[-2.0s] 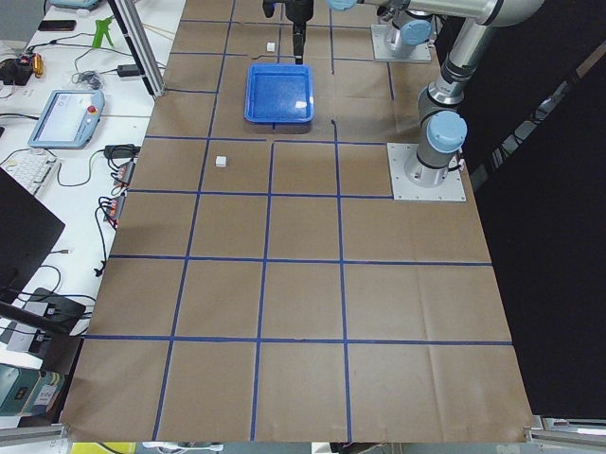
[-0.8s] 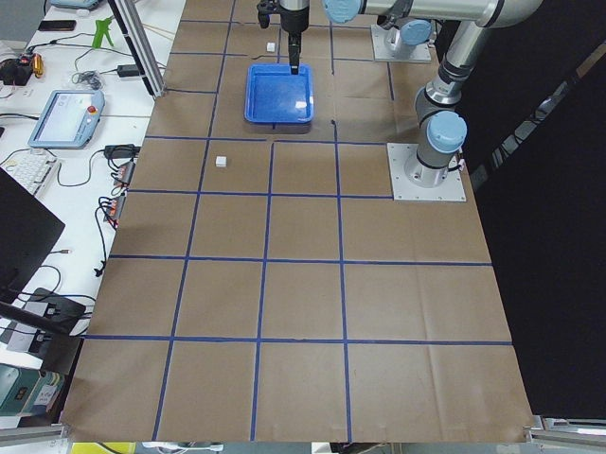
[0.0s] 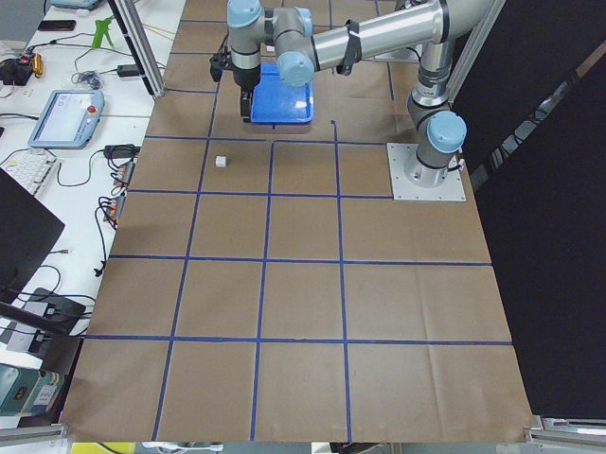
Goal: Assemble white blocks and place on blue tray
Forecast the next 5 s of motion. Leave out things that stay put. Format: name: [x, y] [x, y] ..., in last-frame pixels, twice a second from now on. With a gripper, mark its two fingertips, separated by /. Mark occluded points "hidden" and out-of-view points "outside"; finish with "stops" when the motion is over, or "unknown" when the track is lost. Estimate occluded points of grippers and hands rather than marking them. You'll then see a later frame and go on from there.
small white block: [221, 162] [221, 162] [221, 162] [221, 162] [221, 162] [221, 162] [221, 155] [228, 131] [243, 112] [261, 104] [278, 96]
robot's left gripper: [247, 123]/[250, 103] [228, 155]/[232, 135] [222, 172]/[226, 152] [218, 176]/[222, 156] [215, 168]/[219, 149] [218, 168]/[221, 153] [218, 161]/[219, 154] [224, 134]/[228, 128] [248, 102]/[256, 98] [274, 92]/[282, 90] [283, 91]/[291, 90]
robot's right gripper: outside outside outside outside outside [287, 10]/[267, 10] [284, 28]/[265, 28] [282, 38]/[263, 37] [283, 43]/[264, 43] [283, 45]/[265, 45] [280, 47]/[266, 47]

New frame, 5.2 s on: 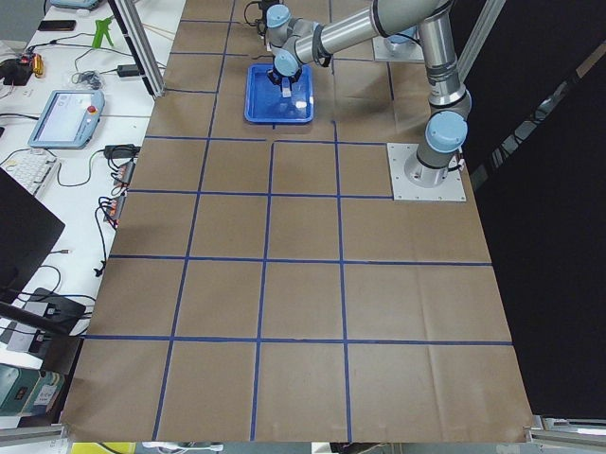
small white block: [271, 46] [269, 41] [266, 36] [264, 30] [271, 46] [277, 61] [283, 76] [284, 81] [284, 85] stops
robot's left gripper: [283, 91]/[291, 90] [281, 93]/[292, 92] [276, 85]/[297, 83] [285, 69]/[308, 65] [297, 55]/[319, 48] [305, 53]/[321, 41] [309, 51]/[315, 36] [310, 51]/[312, 35] [306, 50]/[309, 34] stops
robot's right gripper: [279, 47]/[267, 47] [276, 48]/[269, 48] [274, 45]/[266, 45] [269, 33]/[261, 32] [276, 47]/[269, 47] [281, 67]/[273, 65] [287, 78]/[279, 77] [288, 83]/[280, 82] [289, 87]/[281, 86] stops

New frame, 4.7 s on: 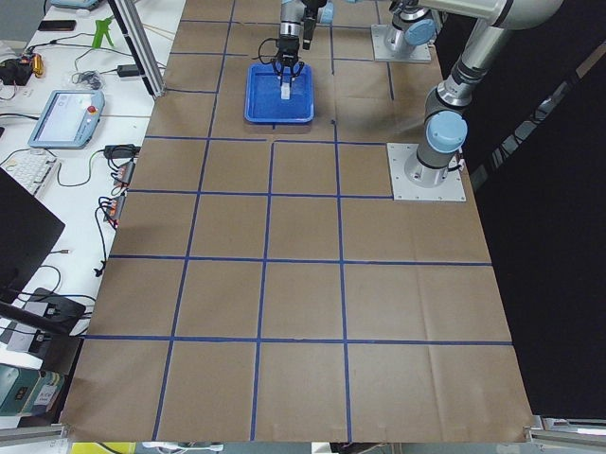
robot's right gripper: [290, 89]/[282, 88] [290, 90]/[282, 89] [290, 90]/[282, 89] [290, 91]/[282, 90] [290, 91]/[282, 90] [291, 91]/[282, 90] [292, 90]/[281, 89] [291, 83]/[271, 79] [289, 63]/[270, 59] [286, 38]/[273, 31] [290, 5]/outside

